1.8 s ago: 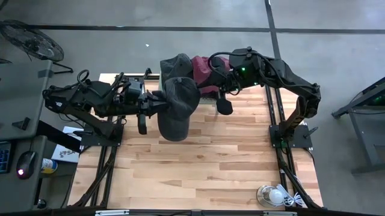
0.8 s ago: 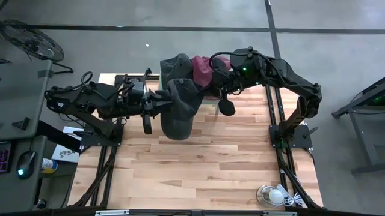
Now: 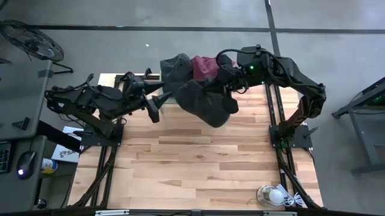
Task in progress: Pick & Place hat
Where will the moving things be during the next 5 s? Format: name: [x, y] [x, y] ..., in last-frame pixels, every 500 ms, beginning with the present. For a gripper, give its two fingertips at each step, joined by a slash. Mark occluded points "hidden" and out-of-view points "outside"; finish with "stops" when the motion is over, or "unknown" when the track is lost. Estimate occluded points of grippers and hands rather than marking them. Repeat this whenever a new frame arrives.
black baseball cap: [203, 103] [201, 105] [200, 106] [199, 108] [200, 108] [201, 108] [202, 108] [202, 108] [203, 107] [195, 100] [184, 91]
robot's left gripper: [165, 83]/[172, 92] [176, 85]/[183, 93] [180, 85]/[186, 97] [182, 83]/[189, 95] [183, 81]/[192, 97] [186, 82]/[193, 94] [190, 84]/[194, 90] [192, 88]/[193, 89] [192, 88]/[192, 88] [186, 85]/[186, 86] [171, 78]/[171, 78]
robot's right gripper: [204, 90]/[204, 90] [204, 89]/[204, 89] [205, 95]/[205, 95] [205, 95]/[205, 95] [205, 96]/[205, 96] [205, 96]/[205, 96] [205, 96]/[205, 96] [205, 96]/[205, 96] [205, 95]/[205, 95] [215, 90]/[215, 82] [220, 84]/[221, 77]

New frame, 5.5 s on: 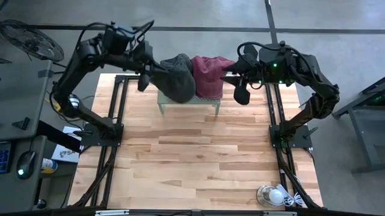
black baseball cap: [173, 83] [173, 80] [173, 79] [174, 73] stops
robot's left gripper: [167, 71]/[167, 72] [166, 64]/[166, 65] [167, 60]/[167, 61] [171, 53]/[171, 53] [174, 50]/[174, 51] [176, 52]/[176, 53] [175, 49]/[177, 55] [167, 39]/[171, 48] [163, 46]/[167, 53] [175, 68]/[178, 77] [177, 86]/[179, 94]
robot's right gripper: [221, 79]/[222, 71] [221, 77]/[223, 70] [221, 74]/[224, 67] [221, 74]/[224, 67] [221, 74]/[224, 67] [221, 74]/[223, 67] [220, 75]/[223, 68] [220, 78]/[223, 71] [223, 85]/[224, 77] [220, 92]/[221, 85] [215, 110]/[216, 104]

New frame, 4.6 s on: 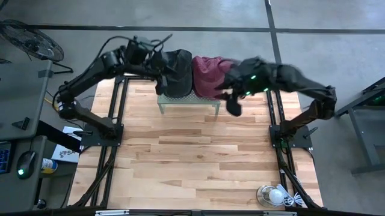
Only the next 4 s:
robot's left gripper: [176, 72]/[179, 80] [175, 88]/[178, 96] [172, 93]/[174, 100] [163, 95]/[165, 101] [156, 105]/[157, 112] [151, 107]/[152, 114] stops
robot's right gripper: [215, 96]/[216, 89] [220, 111]/[221, 106] [246, 110]/[245, 106] [252, 111]/[251, 108] [254, 108]/[253, 105] [253, 109]/[252, 105] [249, 114]/[247, 109] [242, 120]/[241, 116] [241, 120]/[241, 116]

